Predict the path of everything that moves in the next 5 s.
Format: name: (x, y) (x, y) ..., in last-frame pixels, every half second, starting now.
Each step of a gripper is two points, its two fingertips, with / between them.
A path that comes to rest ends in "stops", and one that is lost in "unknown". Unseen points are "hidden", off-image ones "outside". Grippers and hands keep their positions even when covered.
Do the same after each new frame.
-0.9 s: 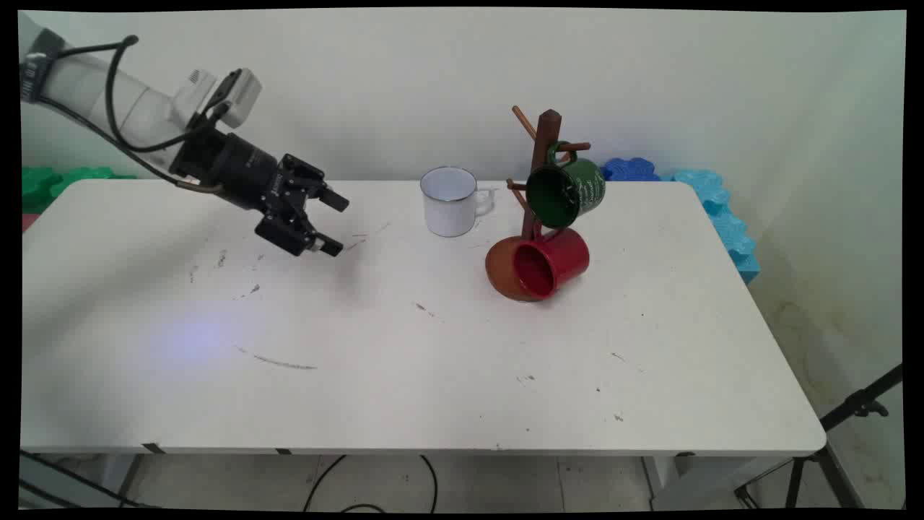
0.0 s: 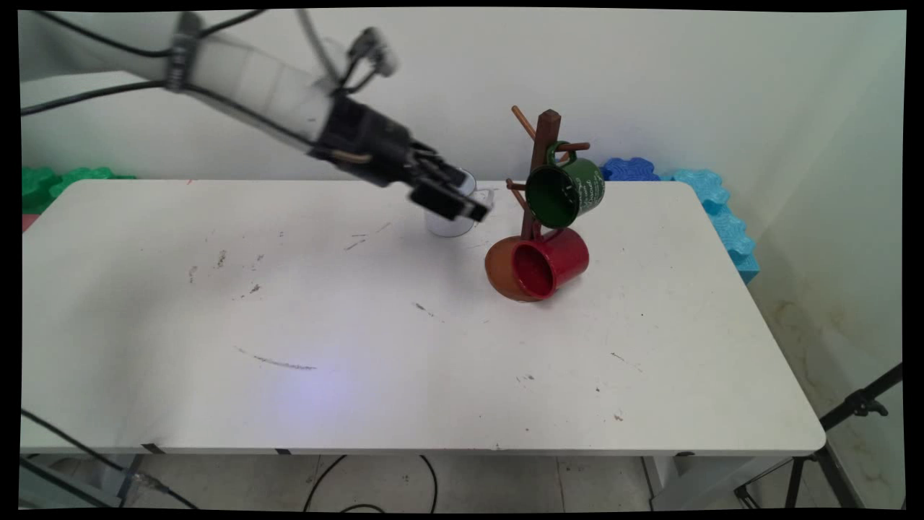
green mug: (564, 189) (564, 189) (564, 189) (564, 189) (564, 189) (564, 189) (564, 189) (566, 189) (573, 189) (578, 183) (592, 175)
black robot gripper: (485, 215)/(465, 179) (537, 226)/(513, 186) (588, 237)/(560, 193) (608, 243)/(573, 198) (608, 241)/(569, 197) (608, 234)/(564, 194) (612, 231)/(563, 191) (603, 221)/(568, 193) (594, 211)/(581, 200) (598, 202)/(588, 195) (615, 194)/(604, 187)

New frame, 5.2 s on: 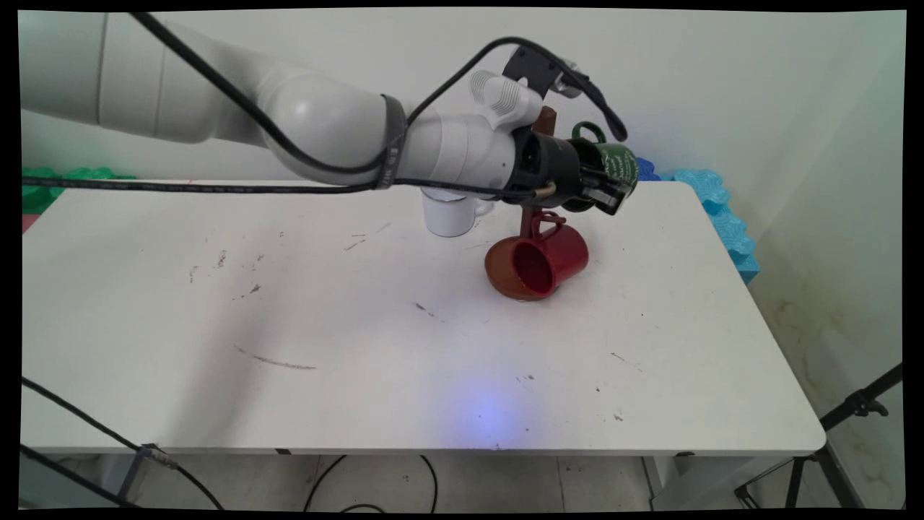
green mug: (599, 172) (613, 164) (600, 161) (550, 172) (483, 193) (417, 213) (386, 242) (375, 275) (381, 296) (385, 307) (388, 313)
black robot gripper: (622, 191)/(612, 183) (638, 184)/(628, 176) (624, 183)/(615, 176) (568, 197)/(562, 190) (492, 220)/(490, 212) (415, 242)/(418, 234) (380, 272)/(384, 262) (365, 304)/(369, 294) (370, 324)/(374, 314) (373, 335)/(377, 325) (375, 341)/(380, 331)

